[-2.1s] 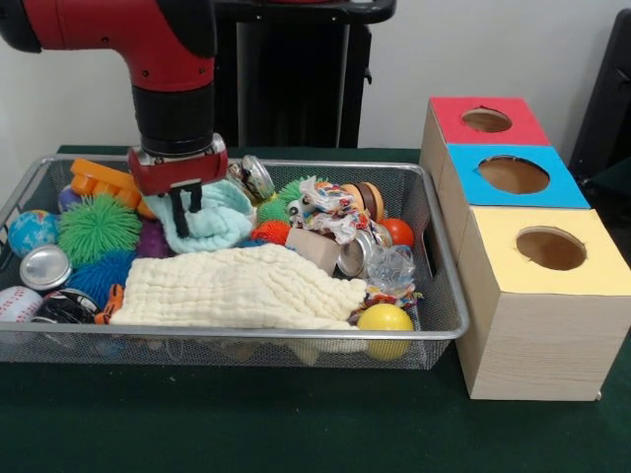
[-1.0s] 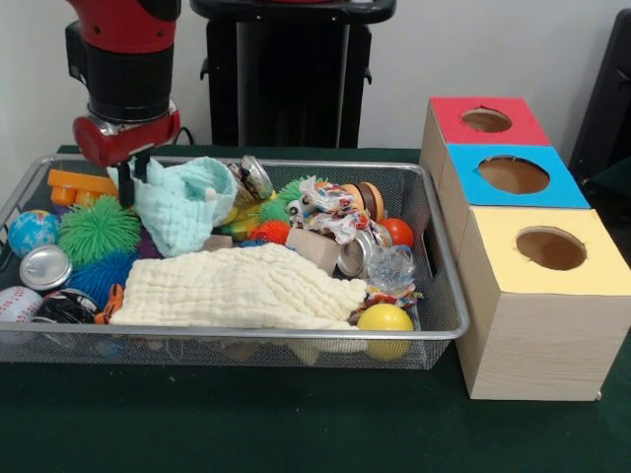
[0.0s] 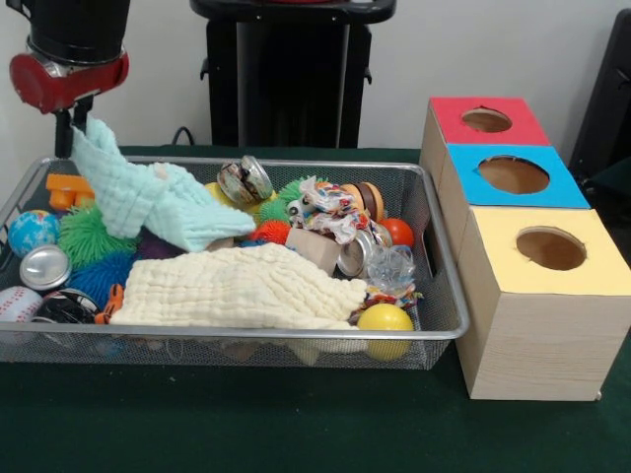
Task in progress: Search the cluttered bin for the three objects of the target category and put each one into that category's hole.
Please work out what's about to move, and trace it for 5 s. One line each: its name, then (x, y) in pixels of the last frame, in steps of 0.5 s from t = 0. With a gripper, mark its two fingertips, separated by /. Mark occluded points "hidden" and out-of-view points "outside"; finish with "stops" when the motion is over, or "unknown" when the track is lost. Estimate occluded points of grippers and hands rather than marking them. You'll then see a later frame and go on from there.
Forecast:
mint green cloth: (153, 194) (127, 178) (94, 154) (35, 136) (20, 135) (33, 139) (81, 169) (112, 198) (130, 213) (138, 216) (138, 216)
gripper: (66, 157)/(66, 157) (32, 131)/(32, 131) outside outside outside outside (65, 75)/(59, 77) (97, 90)/(58, 102) (114, 92)/(77, 103) (148, 93)/(111, 105) (195, 123)/(156, 132)

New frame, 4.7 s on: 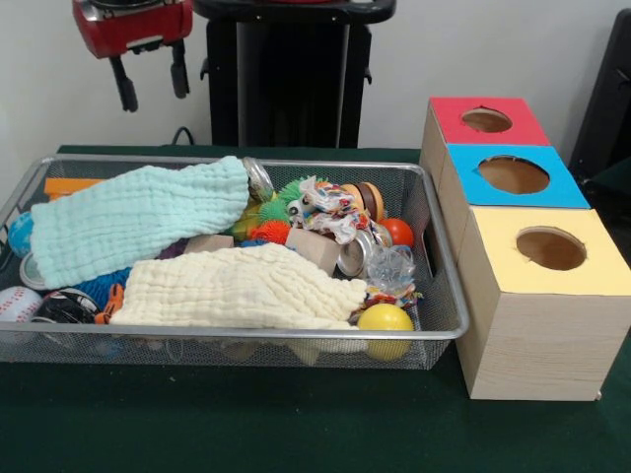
gripper: (173, 100)/(136, 112) (207, 141)/(167, 149) (234, 159)/(196, 168) (269, 159)/(232, 169) (300, 174)/(264, 184) (300, 208)/(263, 219) (275, 237)/(237, 248) (240, 254)/(203, 264) (214, 286)/(176, 294) (207, 297)/(206, 297) (214, 296)/(214, 296)

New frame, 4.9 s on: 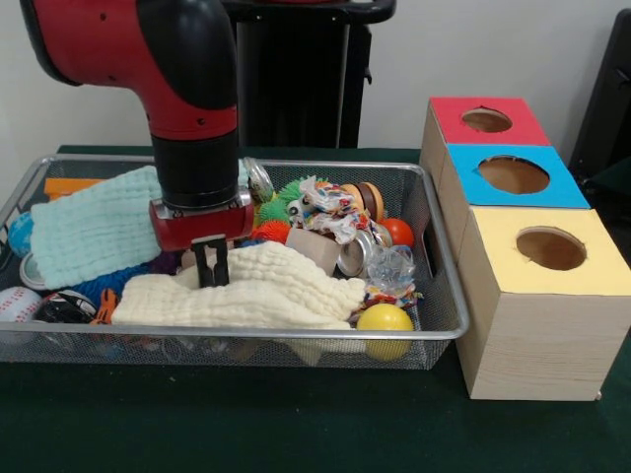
cream cloth: (240, 295) (243, 295) (243, 295) (241, 295) (239, 295) (239, 296) (238, 297) (236, 297) (235, 297) (239, 288) (232, 256)
colorful crumpled wrapper: hidden hidden hidden hidden hidden hidden hidden hidden hidden (233, 314) (224, 287)
gripper: (211, 297)/(211, 297) (251, 285)/(216, 294) (251, 284)/(216, 293) (248, 284)/(213, 293) (229, 297)/(193, 305) (230, 299)/(194, 306) (232, 303)/(195, 310) (225, 312)/(189, 318) (195, 315)/(195, 315) (210, 295)/(210, 295) (221, 207)/(221, 207)

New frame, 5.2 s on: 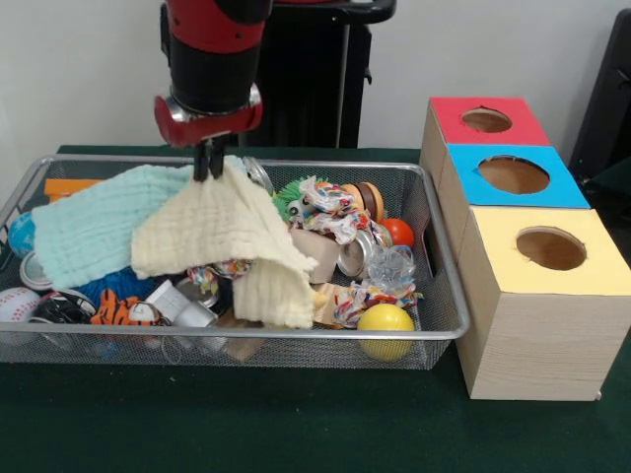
cream cloth: (226, 238) (172, 185) (114, 168) (121, 189) (128, 215) stops
colorful crumpled wrapper: (219, 269) (184, 233) (140, 235) (142, 236) hidden hidden hidden hidden hidden hidden hidden
gripper: (201, 178)/(201, 178) (136, 117)/(136, 117) (81, 90)/(81, 90) (108, 88)/(67, 93) (133, 92)/(91, 97) (191, 107)/(148, 114) (234, 123)/(192, 131) (222, 154)/(180, 162) (199, 190)/(155, 198) (176, 236)/(132, 244) (177, 260)/(134, 269)

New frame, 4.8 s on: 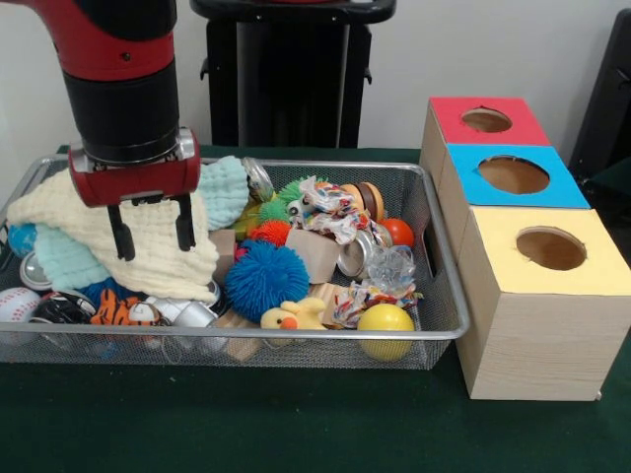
gripper: (173, 252)/(129, 261) (183, 270)/(140, 280) (170, 280)/(124, 291) (137, 276)/(90, 287) (90, 271)/(43, 282) (74, 265)/(30, 276) (87, 271)/(44, 282) (101, 277)/(59, 289) (108, 290)/(66, 302) (121, 299)/(80, 311) (143, 305)/(103, 318)

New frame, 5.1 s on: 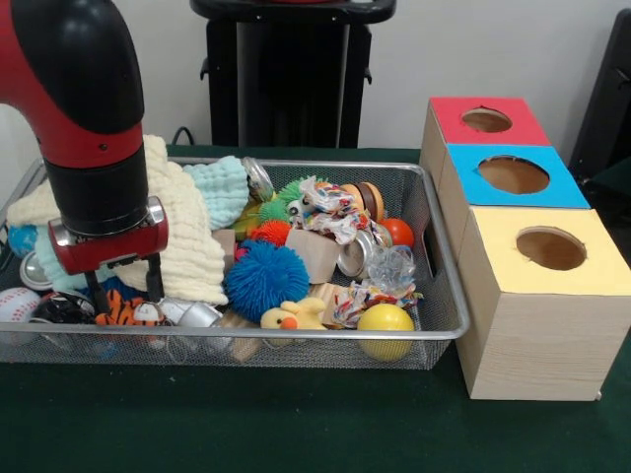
plush tiger toy: (130, 314) (131, 316) (127, 316) (127, 319) (127, 320) (127, 320) (126, 323) (128, 325) (135, 326) (146, 325) (224, 289)
gripper: (145, 305)/(106, 318) (145, 301)/(107, 313) (139, 307)/(101, 319) (136, 318)/(97, 329) (136, 318)/(97, 329) (137, 319)/(97, 331) (137, 324)/(98, 335) (140, 328)/(101, 338) (127, 333)/(120, 335) (139, 327)/(138, 327) (211, 284)/(211, 284)

